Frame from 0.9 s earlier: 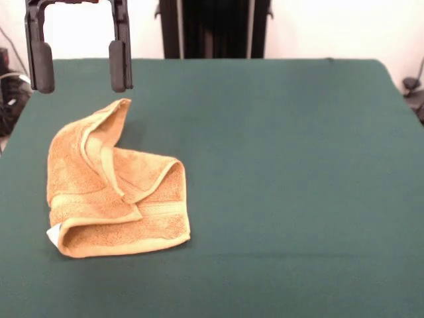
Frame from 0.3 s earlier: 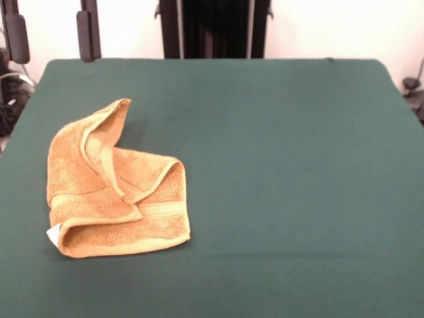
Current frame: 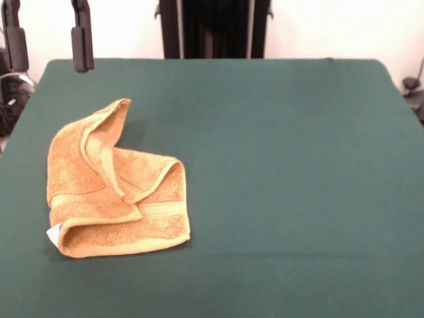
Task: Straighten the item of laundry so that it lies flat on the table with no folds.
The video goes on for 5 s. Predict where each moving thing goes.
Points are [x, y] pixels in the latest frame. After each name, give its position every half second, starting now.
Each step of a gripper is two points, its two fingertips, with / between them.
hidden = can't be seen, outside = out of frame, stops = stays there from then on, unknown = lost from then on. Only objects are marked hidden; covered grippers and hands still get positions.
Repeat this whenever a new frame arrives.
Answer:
orange towel: [112, 189] [112, 189] [112, 189] [111, 192] [106, 204] [101, 224] [99, 237] [99, 242] [100, 240] [106, 238] [121, 232]
gripper: [78, 61]/[30, 60] [95, 129]/[57, 127] [148, 194]/[118, 192] [179, 234]/[151, 233] [162, 257]/[134, 254] [147, 280]/[118, 277] [144, 304]/[115, 301] [142, 314]/[114, 309] [143, 311]/[117, 307] [148, 305]/[125, 301] [193, 286]/[175, 283]

